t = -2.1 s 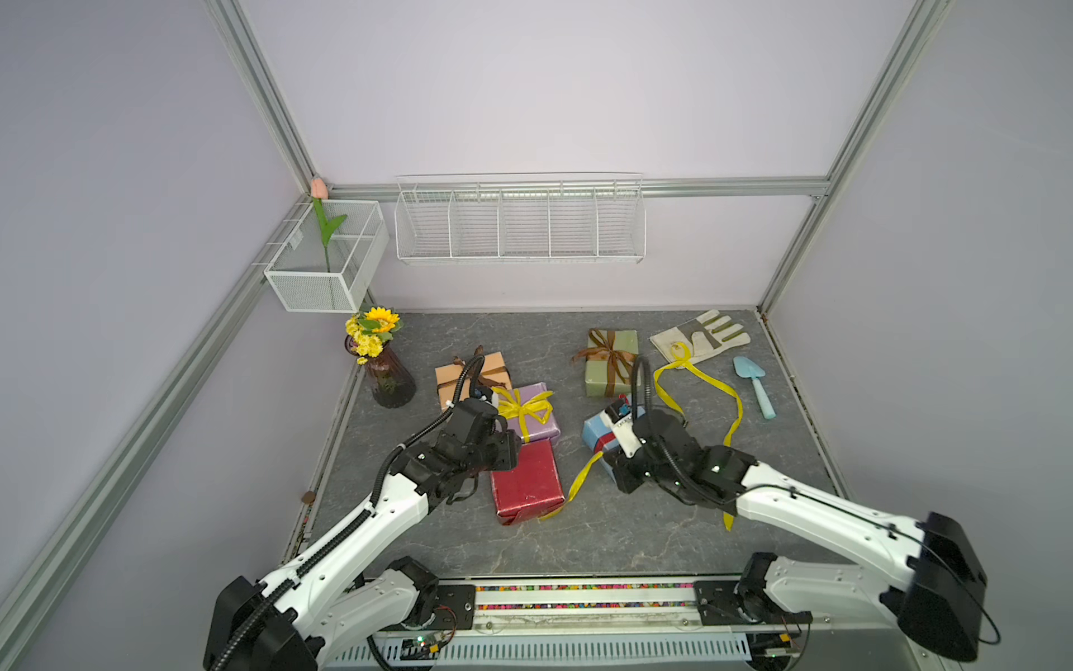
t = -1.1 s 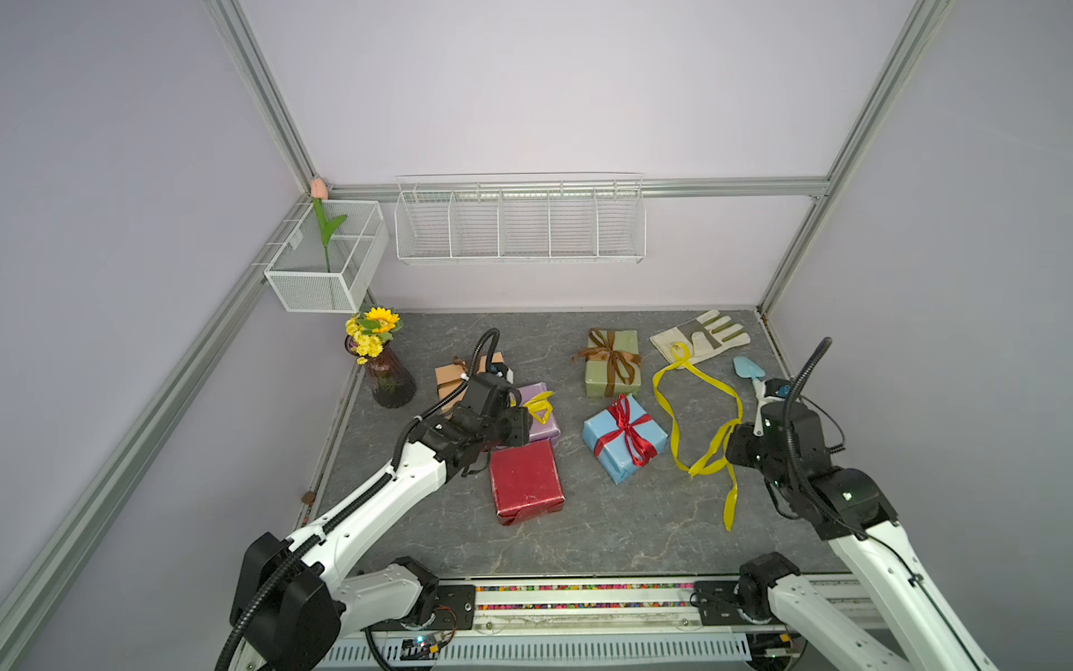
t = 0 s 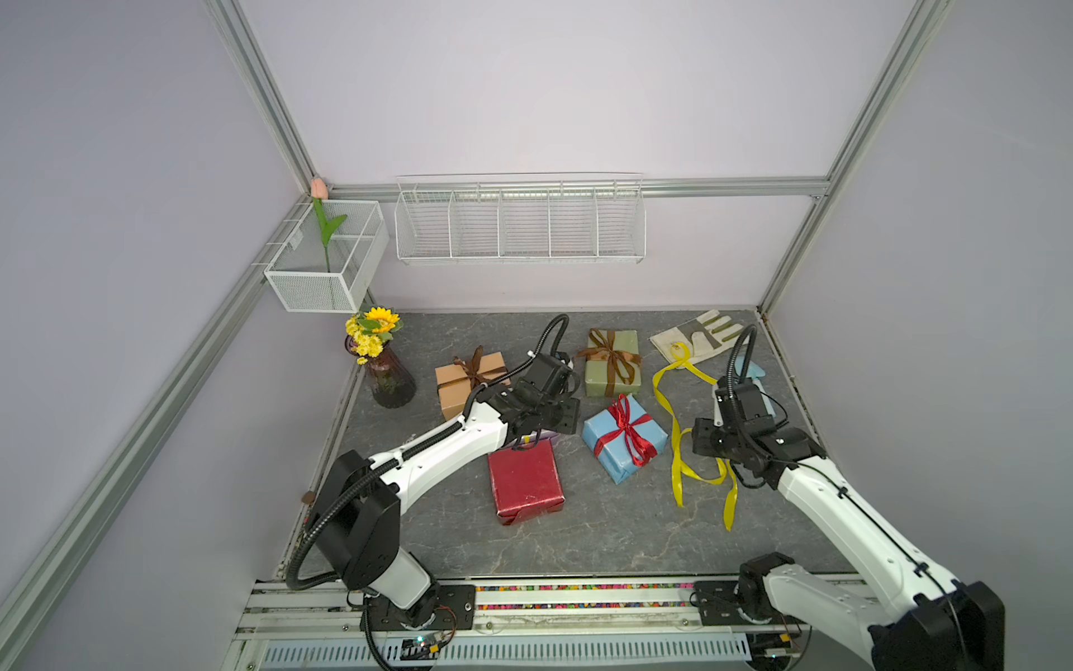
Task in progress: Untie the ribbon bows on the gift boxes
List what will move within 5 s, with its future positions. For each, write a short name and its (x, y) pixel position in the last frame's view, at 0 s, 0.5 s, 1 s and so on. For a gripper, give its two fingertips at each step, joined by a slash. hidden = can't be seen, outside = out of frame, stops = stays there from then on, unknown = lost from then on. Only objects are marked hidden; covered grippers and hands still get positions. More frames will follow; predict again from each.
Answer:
robot's left gripper: (559, 411)/(580, 415) (579, 410)/(599, 415) stops
robot's right gripper: (694, 433)/(718, 435) (642, 438)/(662, 438) (642, 443)/(661, 442) (640, 452)/(658, 452) (640, 451)/(648, 452) (644, 450)/(646, 450) (648, 451)/(652, 451) (646, 446)/(652, 446) (646, 442)/(650, 442) (652, 427)/(653, 426) (666, 396)/(667, 396)

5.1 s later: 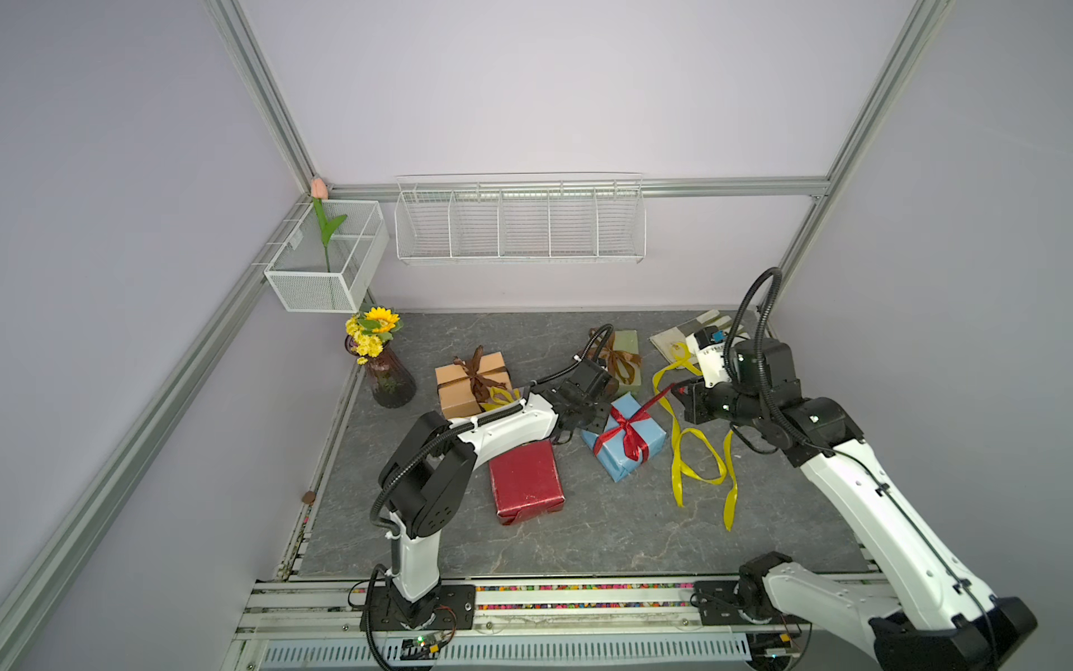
red ribbon: (630, 426) (637, 419) (644, 422) (647, 427) (647, 434) (647, 441) (640, 444) (631, 445) stops
robot's left gripper: (587, 411)/(606, 418) (589, 411)/(607, 417) (593, 414)/(611, 422) (608, 430)/(624, 440) (613, 428)/(628, 438) (615, 431)/(616, 431) (586, 431)/(587, 431) (564, 445)/(565, 445) (550, 444)/(571, 453) (595, 420)/(614, 433) (608, 424)/(617, 432)
robot's right gripper: (672, 389)/(673, 388) (692, 361)/(693, 360) (683, 368)/(685, 367) (697, 398)/(699, 398) (695, 423)/(717, 424) (677, 427)/(705, 428) (648, 419)/(662, 418) (634, 416)/(644, 414) (625, 416)/(636, 413) (629, 424)/(641, 421) (634, 435)/(646, 432)

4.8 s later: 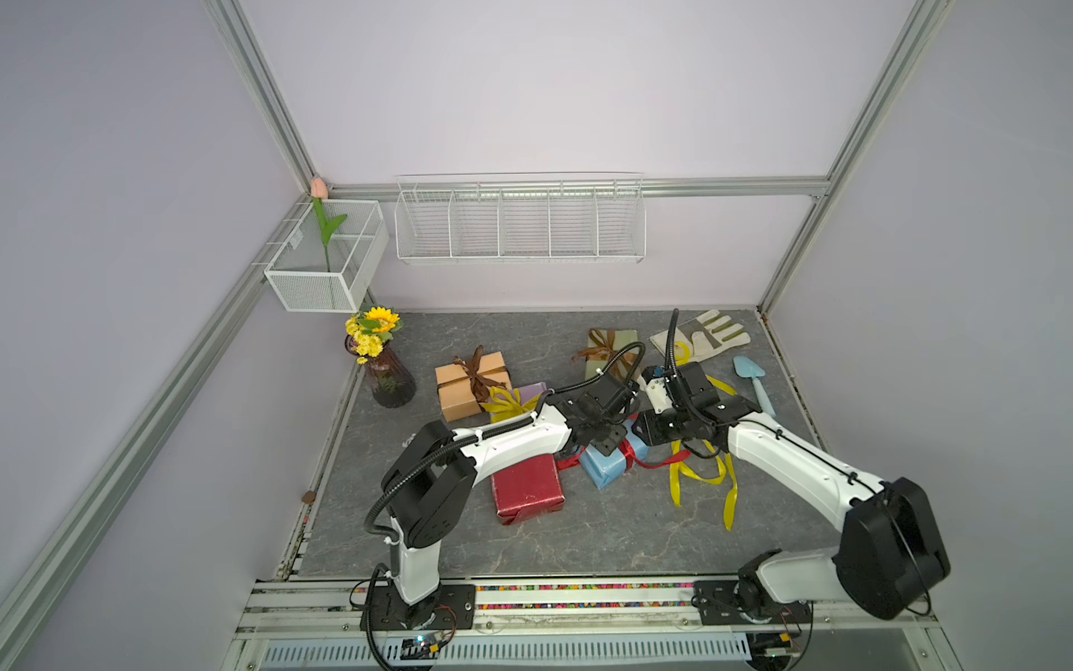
robot's left gripper: (604, 425)/(617, 436) (611, 429)/(611, 429) (578, 420)/(579, 421) (519, 442)/(519, 442) (524, 415)/(548, 420) (556, 414)/(582, 420) (561, 424)/(587, 431) (555, 432)/(581, 439) (558, 431)/(583, 438) (575, 421)/(598, 428) (580, 426)/(604, 435)
robot's right gripper: (633, 430)/(645, 427) (630, 434)/(642, 431) (626, 432)/(638, 430) (624, 430)/(635, 427) (636, 415)/(651, 410) (617, 429)/(630, 423) (602, 434)/(614, 428) (595, 428)/(605, 422) (598, 425)/(600, 424) (602, 419)/(603, 419) (617, 402)/(618, 402)

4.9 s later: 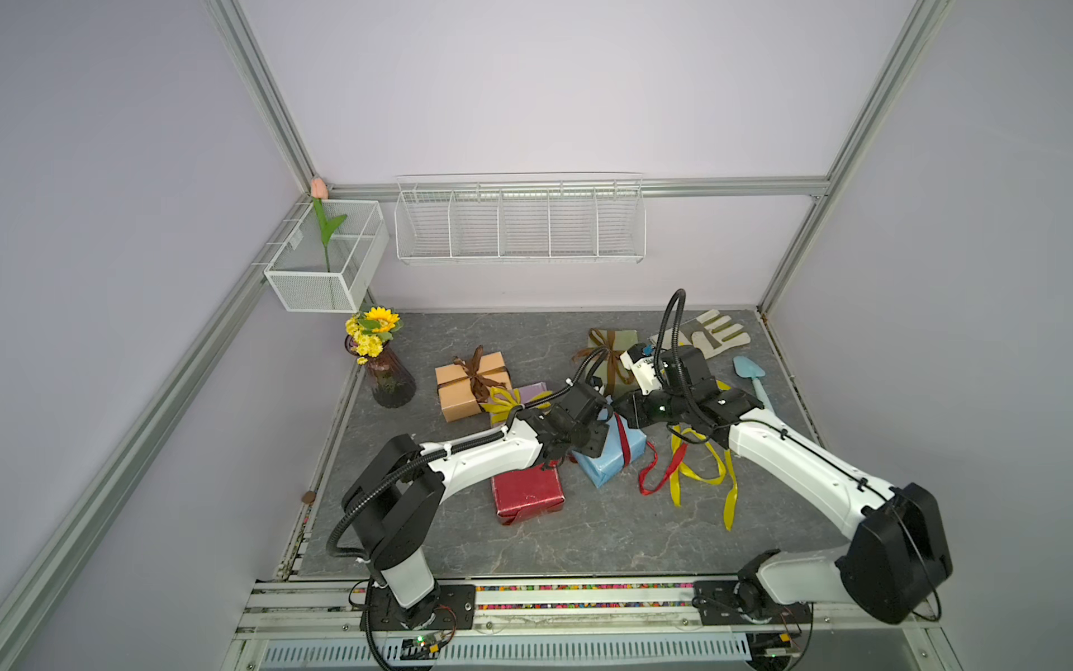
red ribbon: (632, 451) (634, 433) (637, 415) (639, 398) (666, 344) (701, 314) (729, 319) (793, 340) (761, 391) (719, 423) (709, 434)
robot's left gripper: (581, 427)/(604, 436) (583, 424)/(606, 433) (588, 421)/(610, 430) (594, 419)/(616, 427) (596, 418)/(618, 426) (597, 417)/(619, 425) (601, 408)/(623, 415) (585, 406)/(607, 412) (578, 410)/(600, 416) (570, 393)/(595, 400) (531, 404)/(558, 410)
robot's right gripper: (612, 406)/(613, 406) (637, 388)/(638, 387) (657, 339)/(658, 338) (677, 287)/(678, 287) (713, 230)/(714, 229) (782, 196)/(784, 195) (816, 200)/(818, 199) (912, 197)/(916, 196) (822, 228)/(824, 228) (753, 303)/(754, 303) (702, 351)/(705, 351)

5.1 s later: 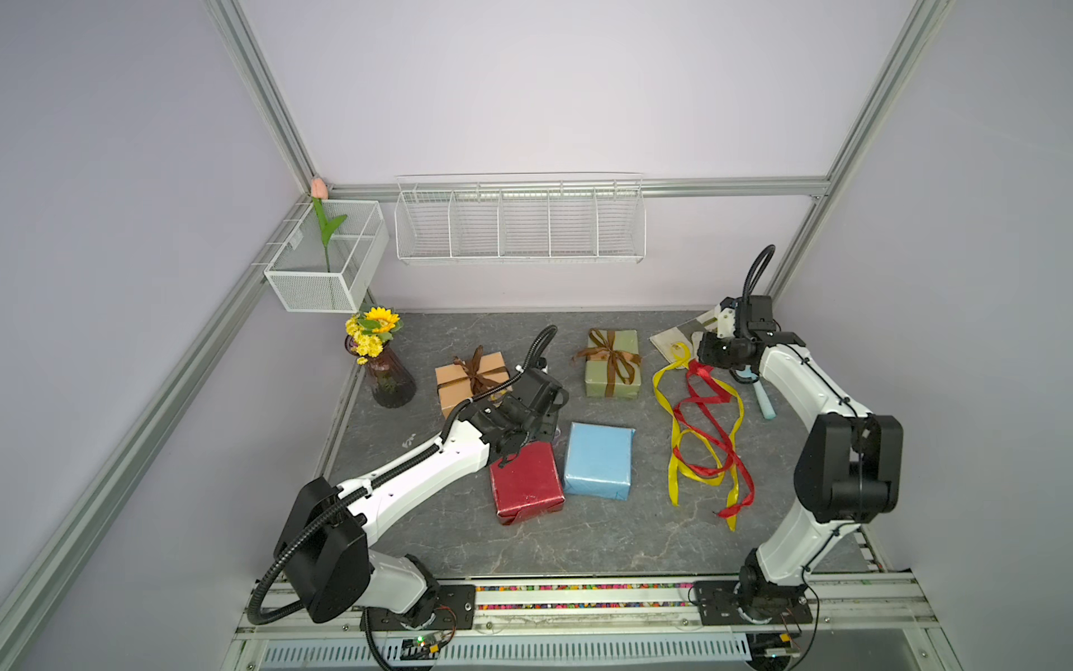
green gift box: (612, 362) (612, 362) (612, 362) (612, 362) (609, 366) (605, 379) stops
brown ribbon: (612, 357) (612, 357) (612, 357) (612, 357) (609, 362) (604, 374) (601, 381) stops
robot's left gripper: (525, 409)/(551, 414) (539, 401)/(565, 407) (571, 361)/(598, 367) (587, 362)/(611, 367) (588, 370)/(609, 373) (581, 386)/(601, 389) stops
robot's right gripper: (699, 352)/(704, 354) (677, 356)/(696, 360) (637, 350)/(654, 355) (626, 347)/(641, 352) (622, 360)/(634, 365) (617, 379)/(630, 383) (624, 382)/(640, 383) (623, 376)/(635, 376) (615, 377)/(625, 378) stops

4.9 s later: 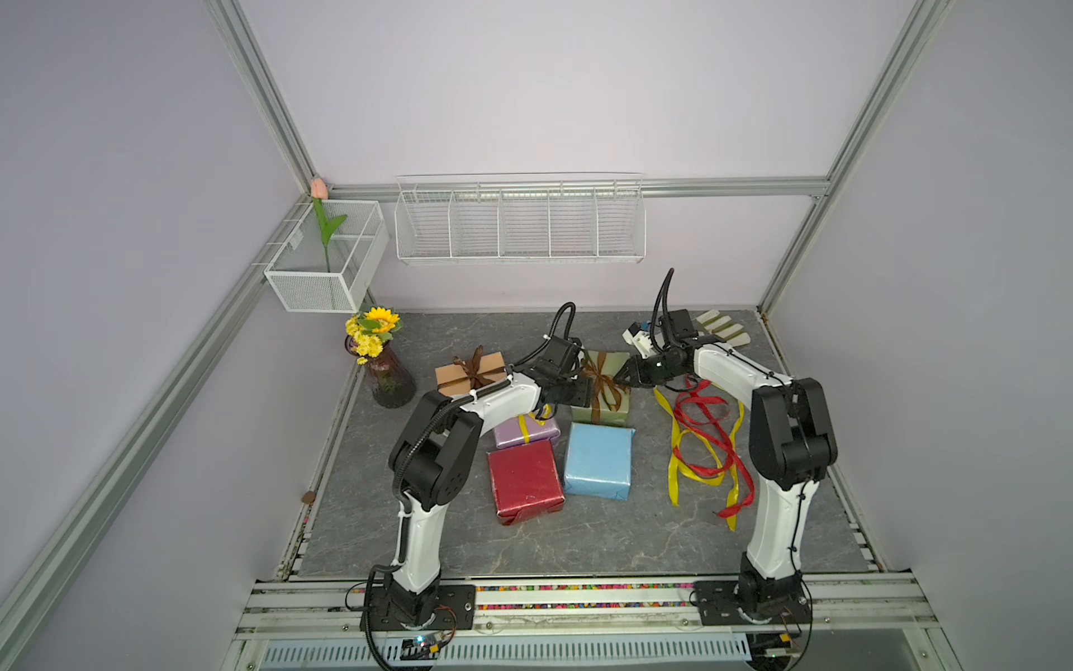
robot's left gripper: (573, 391)/(594, 394) (573, 391)/(594, 394) (572, 391)/(593, 394) (572, 392)/(593, 394) (572, 392)/(593, 394) (571, 392)/(592, 394) (569, 391)/(590, 393) (574, 386)/(595, 389) (592, 371)/(612, 375) (596, 378)/(613, 383) (605, 380)/(614, 383)
robot's right gripper: (614, 381)/(619, 381) (614, 383)/(619, 384) (614, 384)/(615, 384) (616, 360)/(617, 360) (627, 335)/(628, 335) (647, 322)/(648, 322) (669, 337)/(670, 338) (668, 353)/(686, 355) (630, 376)/(646, 376) (615, 396)/(633, 397) (614, 399)/(630, 401)

